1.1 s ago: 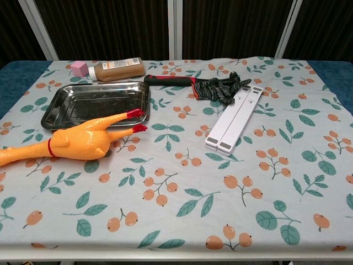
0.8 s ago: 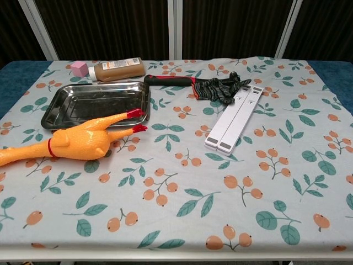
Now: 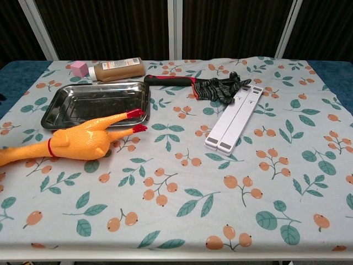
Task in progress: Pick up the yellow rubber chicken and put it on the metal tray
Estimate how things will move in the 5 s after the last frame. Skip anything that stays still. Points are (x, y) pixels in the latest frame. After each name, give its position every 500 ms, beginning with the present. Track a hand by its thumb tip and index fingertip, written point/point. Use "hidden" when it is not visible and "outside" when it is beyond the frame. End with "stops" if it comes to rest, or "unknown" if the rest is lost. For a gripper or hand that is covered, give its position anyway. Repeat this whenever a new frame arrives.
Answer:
yellow rubber chicken: (68, 142) (68, 142) (68, 142) (68, 142) (76, 138) (77, 108) (146, 75) (167, 60) (172, 50) (173, 52) (174, 53)
left robot hand: (0, 141)/(6, 99) (19, 165)/(34, 126) (29, 167)/(40, 139) (34, 160)/(40, 142) (39, 155)/(41, 140) (33, 126)/(39, 109) (97, 90)/(101, 72) (118, 74)/(121, 56) (125, 66)/(128, 47) stops
right robot hand: outside outside outside outside outside outside (328, 77)/(292, 4) (244, 79)/(208, 6) (207, 74)/(177, 13) (196, 76)/(174, 27) (194, 77)/(175, 29)

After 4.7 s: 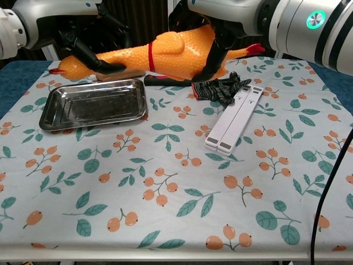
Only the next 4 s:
yellow rubber chicken: (173, 55) (174, 51) (173, 56) (173, 63) (173, 73) (165, 65) (125, 63) (92, 80) (87, 98)
left robot hand: (125, 67)/(129, 49) (127, 66)/(130, 47) (126, 68)/(129, 50) (125, 70)/(128, 52) (125, 71)/(129, 55) (116, 69)/(117, 53) (86, 71)/(85, 56) (61, 88)/(60, 76) (59, 105)/(62, 79)
right robot hand: (192, 80)/(172, 32) (196, 75)/(176, 28) (196, 78)/(176, 33) (196, 85)/(175, 40) (193, 97)/(173, 50) (200, 86)/(170, 31) (237, 78)/(204, 4) outside outside

